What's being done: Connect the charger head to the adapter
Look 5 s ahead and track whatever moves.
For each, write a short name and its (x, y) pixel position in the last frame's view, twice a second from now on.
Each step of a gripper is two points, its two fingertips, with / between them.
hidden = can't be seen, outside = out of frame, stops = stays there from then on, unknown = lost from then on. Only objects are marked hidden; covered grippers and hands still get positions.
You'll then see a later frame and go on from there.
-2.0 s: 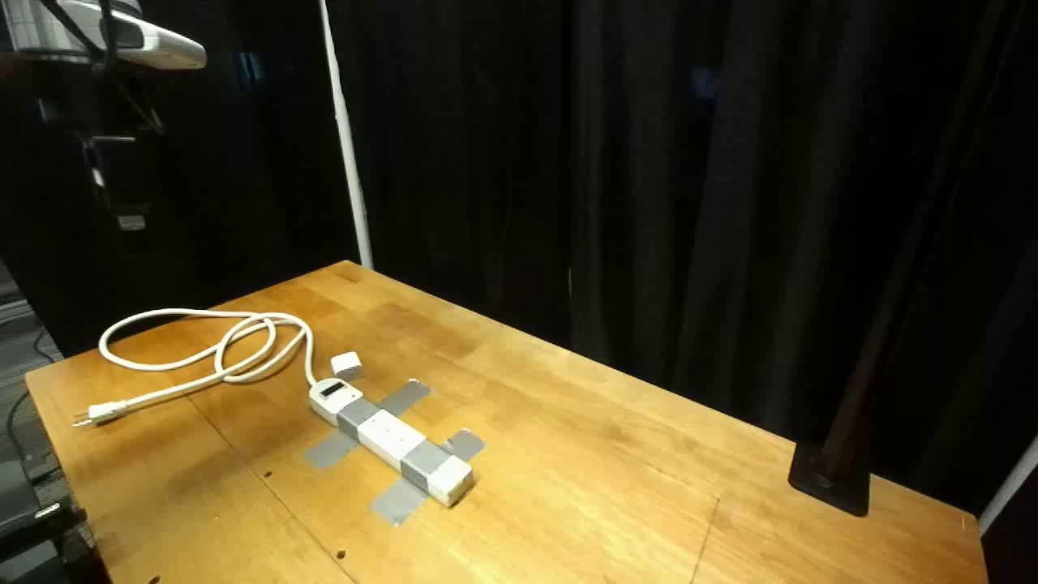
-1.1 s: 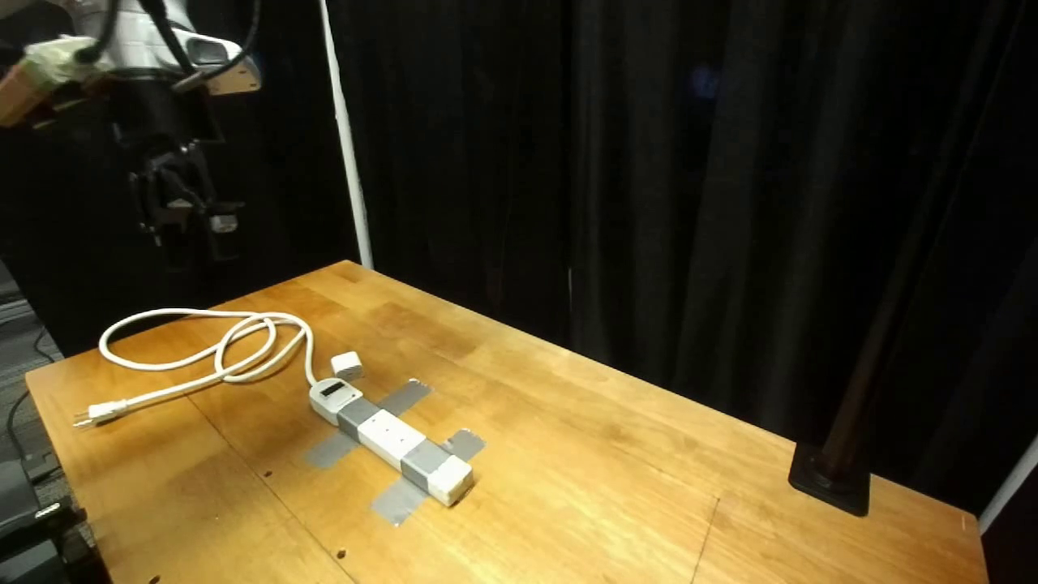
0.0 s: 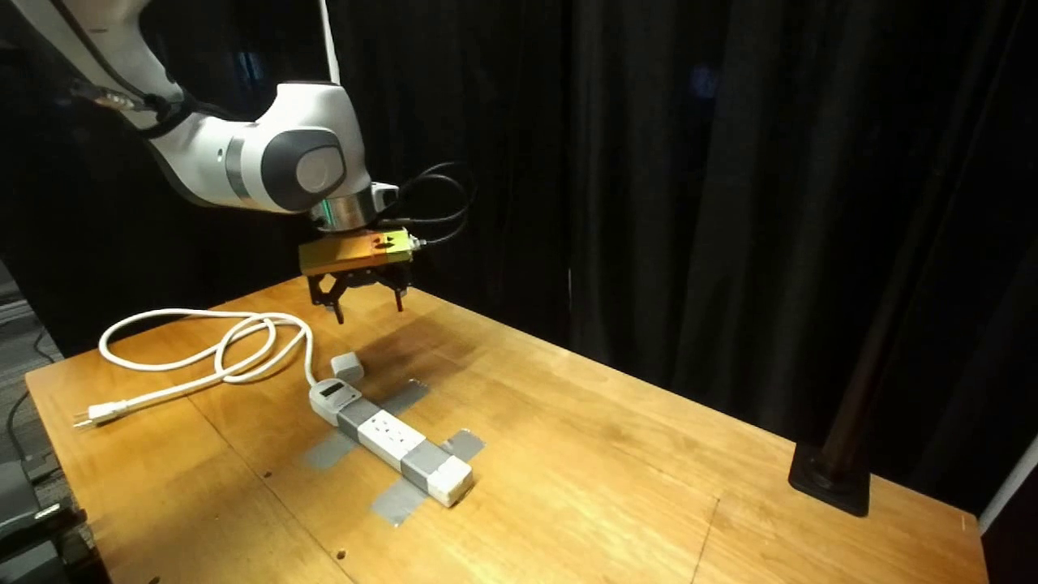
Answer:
white charger head: (347, 367) (347, 367) (347, 367) (347, 367) (347, 367) (347, 367) (350, 368) (363, 364) (395, 367) (425, 391) (454, 415)
gripper: (399, 309)/(345, 321) (360, 332)/(307, 348) (363, 355)/(309, 371) (372, 352)/(316, 367) (375, 352)/(318, 365) (376, 359)/(321, 370) (367, 374)/(339, 379) (372, 375)/(344, 382) (431, 338)/(403, 349) (485, 351)/(453, 365) (488, 416)/(449, 431)

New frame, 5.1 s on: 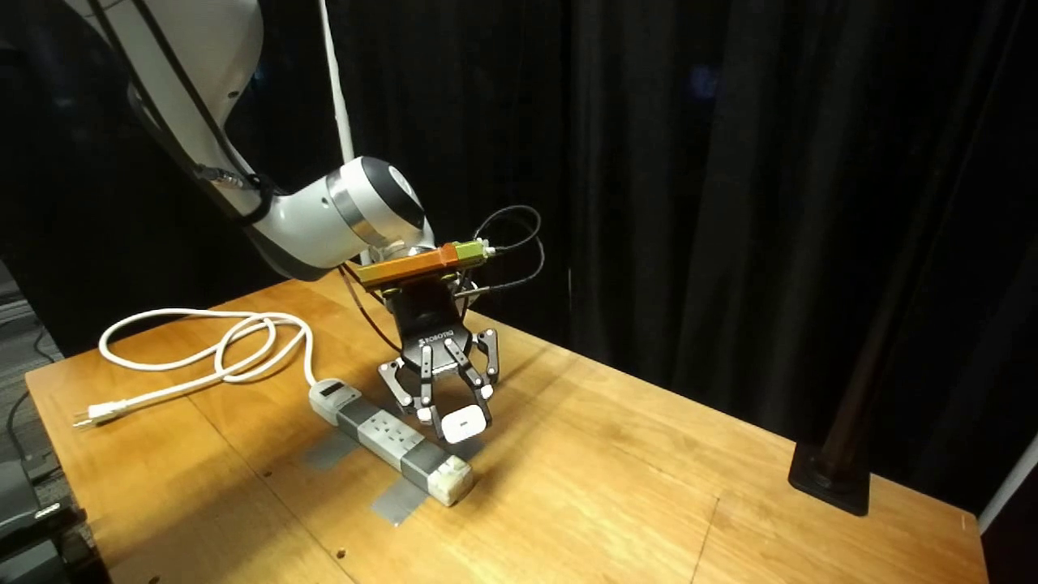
white charger head: (462, 422) (458, 460) (467, 474) (481, 454) (490, 443) (490, 450) (484, 464) (479, 467) (474, 462) (462, 449) (456, 449)
gripper: (489, 424)/(449, 440) (485, 462)/(444, 478) (496, 478)/(456, 494) (506, 453)/(469, 471) (513, 440)/(479, 459) (514, 447)/(479, 465) (505, 466)/(471, 483) (504, 466)/(470, 483) (496, 453)/(463, 470) (482, 436)/(450, 453) (479, 435)/(447, 451)

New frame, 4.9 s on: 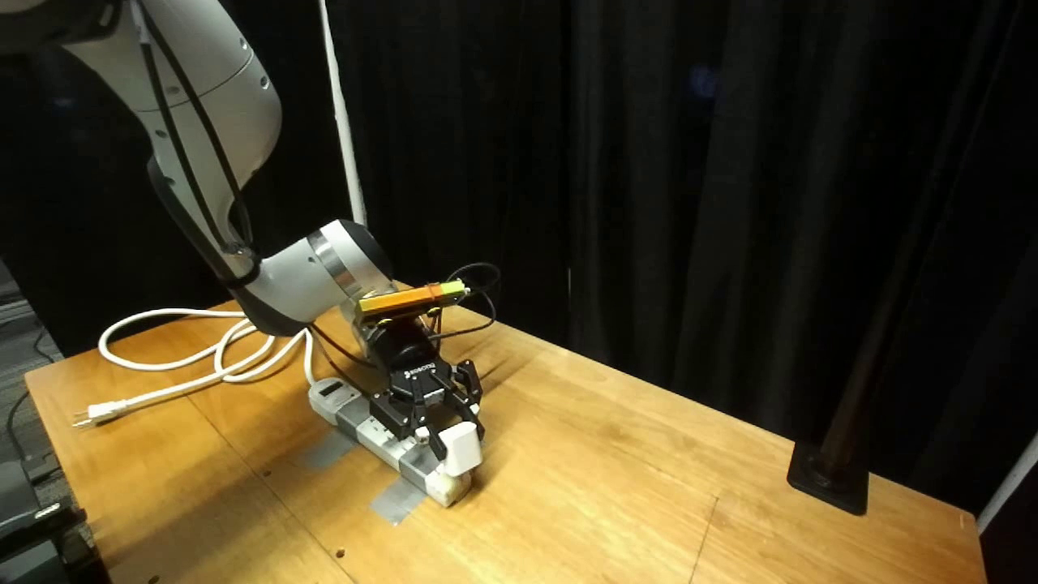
white charger head: (461, 449) (422, 444) (386, 438) (395, 391) (401, 389) (396, 390) (385, 378) (377, 390) (377, 398) stops
gripper: (480, 435)/(448, 452) (442, 431)/(408, 445) (408, 426)/(372, 439) (416, 374)/(381, 388) (419, 383)/(388, 398) (420, 378)/(387, 393) (403, 370)/(369, 382) (397, 383)/(364, 394) (396, 393)/(364, 405) stops

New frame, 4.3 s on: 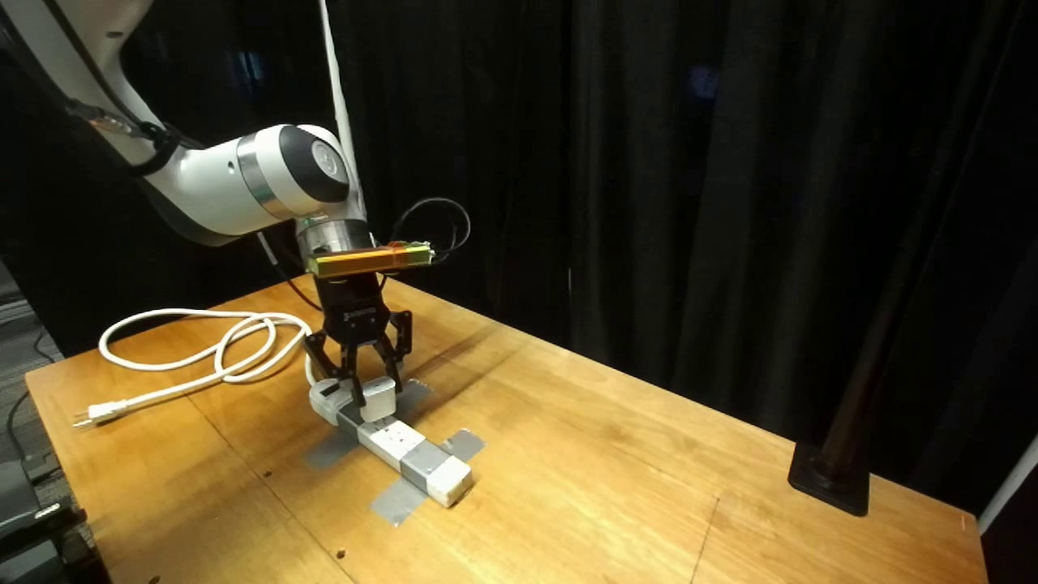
gripper: (397, 392)/(365, 405) (397, 392)/(365, 405) (397, 396)/(366, 409) (398, 397)/(367, 411) (397, 397)/(365, 412) (395, 397)/(364, 413) (395, 397)/(364, 413) (396, 397)/(364, 413) (392, 414)/(362, 431) (393, 416)/(356, 436) (403, 416)/(337, 447)

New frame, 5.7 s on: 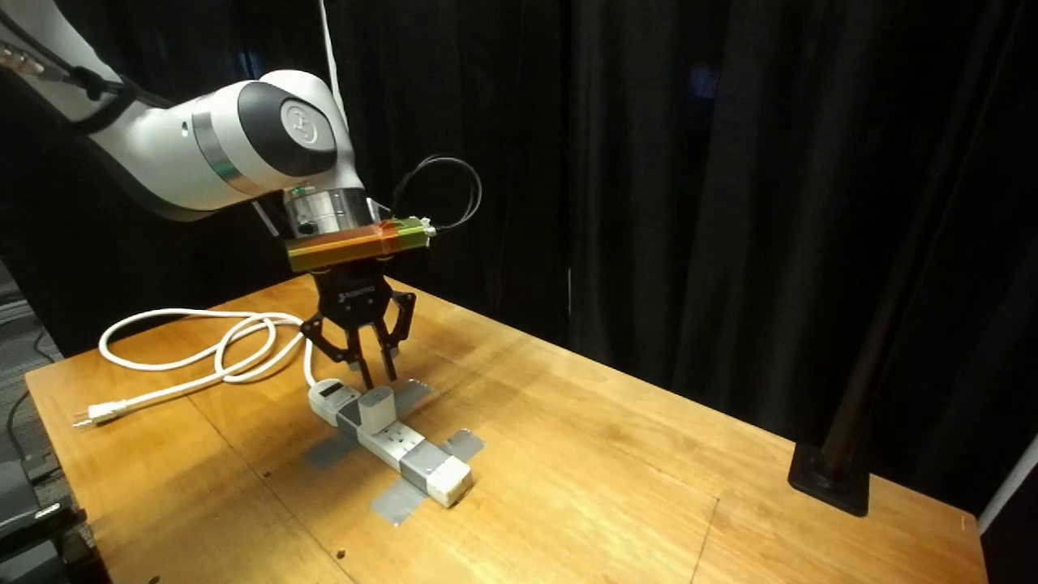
gripper: (394, 378)/(371, 387) (399, 379)/(394, 382) (389, 396)/(384, 398) (388, 394)/(383, 396) (390, 394)/(384, 397) (377, 401)/(370, 404) (357, 409)/(351, 411) (376, 385)/(370, 388) (380, 393)/(375, 395) stops

